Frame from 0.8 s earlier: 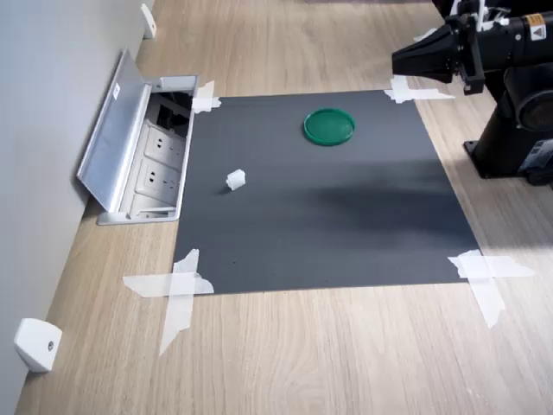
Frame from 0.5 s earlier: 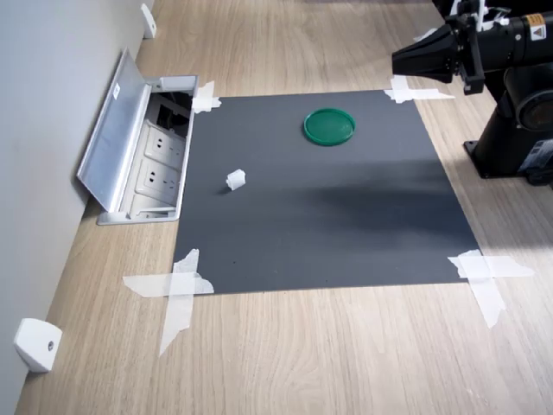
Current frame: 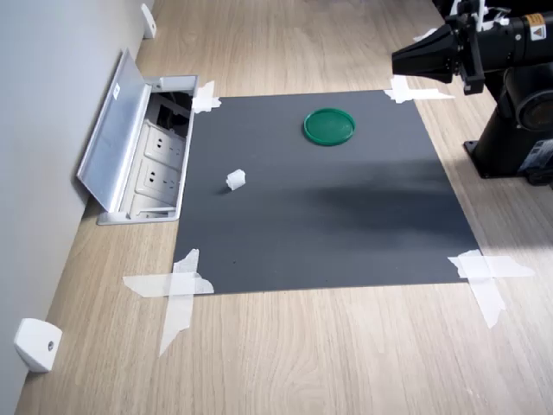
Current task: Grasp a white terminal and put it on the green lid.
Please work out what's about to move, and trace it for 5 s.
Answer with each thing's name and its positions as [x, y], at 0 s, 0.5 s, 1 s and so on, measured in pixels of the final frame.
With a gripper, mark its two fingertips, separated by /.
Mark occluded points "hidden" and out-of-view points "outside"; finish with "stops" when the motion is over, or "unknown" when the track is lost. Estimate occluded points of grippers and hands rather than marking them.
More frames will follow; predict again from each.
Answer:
black robot gripper: [392, 58]/[393, 69] [392, 58]/[393, 69] [391, 61]/[392, 72] [389, 61]/[391, 72] [383, 57]/[388, 66] [371, 72]/[379, 78] [312, 91]/[326, 106] [252, 114]/[273, 138] [237, 147]/[259, 168] [225, 175]/[248, 194] [229, 180]/[244, 192]

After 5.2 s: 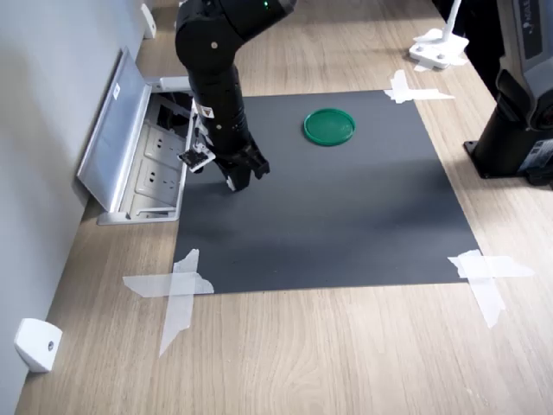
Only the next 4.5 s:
white terminal: [236, 181] [253, 124] [347, 103] [335, 115] [331, 120] stops
black robot gripper: [232, 182]/[240, 189] [251, 124]/[260, 132] [343, 104]/[351, 112] [332, 115]/[338, 123] [330, 99]/[338, 112] [335, 66]/[346, 86] [357, 41]/[366, 58] [385, 31]/[390, 42] [393, 63]/[397, 73] [398, 81]/[402, 92]

